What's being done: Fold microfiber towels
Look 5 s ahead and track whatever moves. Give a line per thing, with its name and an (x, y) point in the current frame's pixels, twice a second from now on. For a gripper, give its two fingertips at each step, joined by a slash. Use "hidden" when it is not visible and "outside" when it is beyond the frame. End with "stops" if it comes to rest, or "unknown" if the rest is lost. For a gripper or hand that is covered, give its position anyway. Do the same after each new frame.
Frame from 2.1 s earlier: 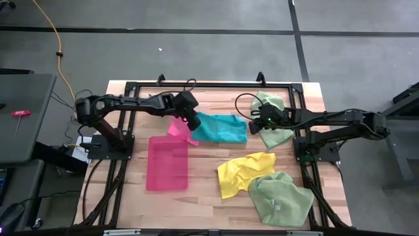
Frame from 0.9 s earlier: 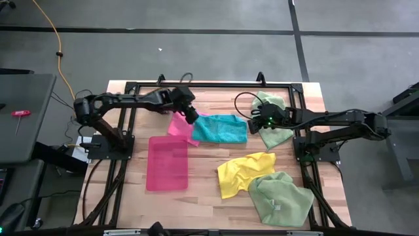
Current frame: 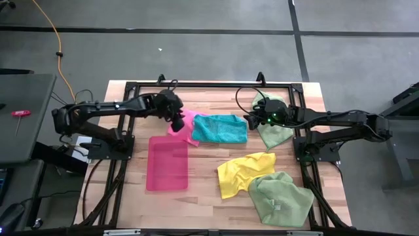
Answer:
pink microfiber towel: (187, 128) (187, 128) (181, 127) (175, 125) stops
robot's left gripper: (183, 113)/(184, 116) (186, 121)/(186, 121) (172, 126)/(172, 126) (168, 120)/(168, 120) (186, 110)/(186, 110) (201, 114)/(201, 114) (211, 127)/(211, 127) (210, 129)/(210, 129) (209, 129)/(209, 129) (208, 129)/(208, 129) (209, 107)/(209, 108)
robot's right gripper: (244, 116)/(249, 113) (244, 115)/(249, 112) (244, 115)/(249, 112) (244, 115)/(249, 112) (244, 115)/(249, 113) (239, 118)/(244, 116) (230, 117)/(234, 116) (235, 120)/(236, 119) (246, 115)/(246, 115) (255, 102)/(255, 102) (251, 106)/(251, 106)

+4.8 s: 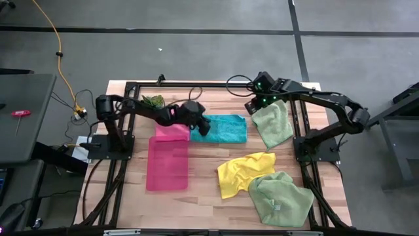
robot's left gripper: (210, 120)/(210, 120) (201, 101)/(203, 104) (198, 106)/(202, 111) (197, 112)/(202, 117) (194, 111)/(199, 116) (194, 115)/(198, 120) (195, 116)/(197, 118) (196, 115)/(196, 115) (192, 112)/(192, 112) (196, 113)/(196, 113) (194, 105)/(197, 109)

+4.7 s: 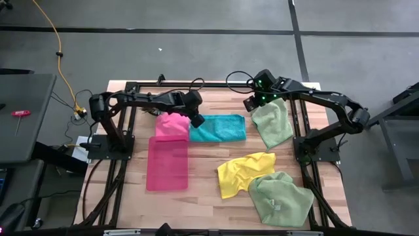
robot's left gripper: (195, 111)/(196, 112) (205, 105)/(208, 110) (209, 118)/(212, 121) (206, 123)/(208, 127) (204, 128)/(206, 132) (203, 127)/(205, 131) (208, 114)/(210, 118) (215, 112)/(216, 116) (205, 128)/(206, 133) (202, 130)/(202, 137) (201, 134)/(200, 141)
robot's right gripper: (247, 105)/(248, 104) (239, 116)/(241, 113) (240, 120)/(240, 119) (243, 119)/(243, 119) (247, 118)/(247, 118) (248, 117)/(248, 117) (245, 111)/(245, 111) (249, 126)/(249, 126) (247, 132)/(249, 128) stops

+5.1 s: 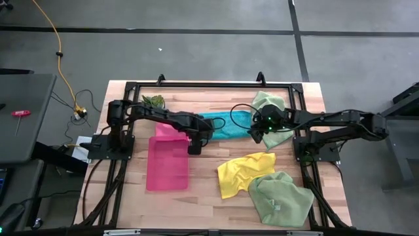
teal microfiber towel: (224, 125) (224, 126) (224, 126) (225, 127) (225, 128) (225, 132) (225, 137) (225, 134) (227, 131) stops
robot's left gripper: (201, 136)/(200, 143) (201, 135)/(200, 142) (201, 135)/(200, 142) (201, 134)/(200, 141) (202, 139)/(201, 140) (200, 144)/(200, 144) (193, 146)/(193, 146) (196, 133)/(196, 133) (201, 124)/(201, 124) stops
robot's right gripper: (248, 132)/(250, 128) (250, 139)/(251, 132) (250, 138)/(250, 132) (252, 137)/(252, 137) (254, 138)/(254, 138) (253, 141)/(253, 141) (250, 147)/(250, 147) (249, 131)/(249, 131) (252, 128)/(252, 128) stops

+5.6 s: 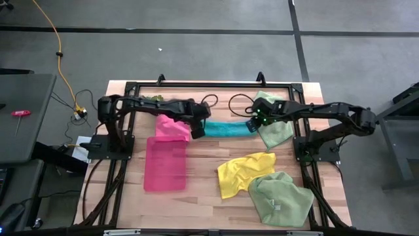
teal microfiber towel: (228, 129) (228, 129) (228, 129) (228, 130) (229, 132) (231, 135) (233, 136) (233, 136) (231, 137) stops
robot's left gripper: (198, 117)/(199, 123) (212, 119)/(213, 125) (214, 118)/(216, 124) (213, 127)/(214, 132) (212, 132)/(213, 138) (213, 126)/(214, 132) (212, 136)/(212, 137) (211, 137)/(211, 137) (213, 142)/(213, 142) stops
robot's right gripper: (251, 122)/(256, 119) (254, 129)/(260, 127) (251, 132)/(257, 132) (247, 133)/(253, 133) (247, 135)/(251, 136) (256, 140)/(256, 140) (264, 137)/(264, 137) (256, 136)/(256, 136) (245, 134)/(245, 134) (241, 131)/(241, 131) (235, 142)/(235, 142)

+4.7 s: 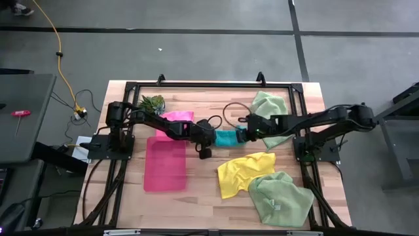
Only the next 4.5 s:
robot's left gripper: (215, 142)/(215, 142) (215, 140)/(215, 140) (216, 140)/(216, 140) (216, 140)/(216, 140) (216, 140)/(216, 140) (216, 139)/(216, 139) (210, 128)/(211, 132) (217, 135)/(216, 143) (223, 138)/(222, 146) (227, 139)/(225, 147)
robot's right gripper: (238, 137)/(238, 137) (234, 141)/(234, 141) (232, 139)/(232, 139) (230, 138)/(232, 138) (226, 134)/(232, 134) (232, 130)/(237, 128) (251, 133)/(256, 130) stops

